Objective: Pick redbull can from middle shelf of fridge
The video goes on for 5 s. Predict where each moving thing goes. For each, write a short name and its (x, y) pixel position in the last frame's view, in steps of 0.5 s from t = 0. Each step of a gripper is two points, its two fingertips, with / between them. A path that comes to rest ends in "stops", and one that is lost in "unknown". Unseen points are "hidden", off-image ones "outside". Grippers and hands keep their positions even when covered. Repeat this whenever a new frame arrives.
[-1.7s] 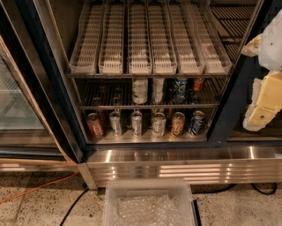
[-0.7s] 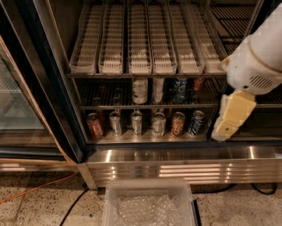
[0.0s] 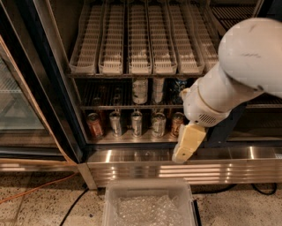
robot gripper: (177, 161)/(180, 94) (170, 165)/(174, 101) (161, 166)/(167, 103) (150, 164)/(158, 103) (137, 159)/(146, 101) (123, 155)/(134, 99) (115, 154)/(129, 99) (107, 153)/(124, 99) (93, 149)/(113, 98) (89, 144)/(111, 99) (89, 139)/(113, 99)

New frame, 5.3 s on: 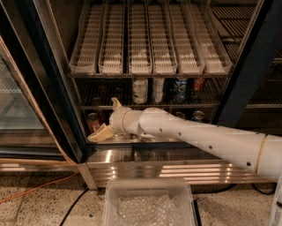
robot gripper: (89, 139)/(112, 99) (82, 133)/(107, 93) (78, 128)/(103, 87) (74, 123)/(102, 84) (71, 117)/(103, 81) (68, 112)/(103, 80) (67, 111)/(102, 79) (67, 109)/(103, 79) (67, 108)/(105, 79) (67, 107)/(107, 79) (73, 110)/(114, 83)

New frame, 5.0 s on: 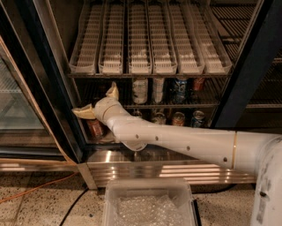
robot gripper: (73, 110)/(114, 83) (75, 108)/(111, 84) (82, 100)/(100, 87) (86, 95)/(94, 90) (85, 90)/(90, 87) (84, 85)/(87, 83) (84, 85)/(87, 83) (82, 81)/(85, 80) (80, 76)/(84, 75) (82, 75)/(85, 74) (85, 73)/(89, 72)

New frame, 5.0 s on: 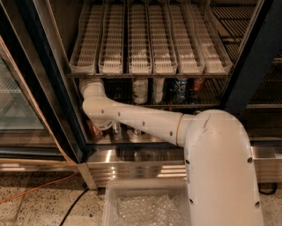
robot gripper: (85, 73)/(89, 72) (88, 71)/(91, 70) (90, 69)/(94, 69) (93, 68)/(96, 68) (95, 67)/(99, 67) (94, 65)/(98, 65) (92, 64)/(96, 64) (96, 62)/(99, 62) (97, 61)/(101, 61) (96, 61)/(103, 61) (91, 62)/(108, 61)

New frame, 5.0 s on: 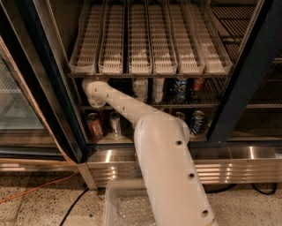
robot gripper: (91, 62)/(108, 61) (85, 64)/(114, 63) (81, 66)/(120, 65) (80, 67)/(121, 66) (81, 65)/(122, 64) (79, 64)/(119, 63) (79, 63)/(119, 62) (80, 63)/(118, 62) (84, 61)/(115, 60) (89, 60)/(112, 60) (92, 61)/(111, 60)

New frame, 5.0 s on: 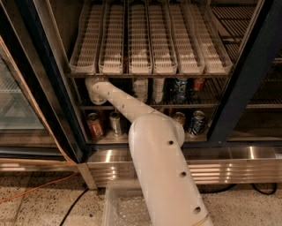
robot gripper: (92, 61)/(111, 60) (93, 62)/(111, 62) (93, 64)/(111, 63) (92, 65)/(110, 64) (91, 66)/(110, 66) (90, 67)/(109, 67) (89, 68)/(108, 68) (88, 70)/(107, 69) stops

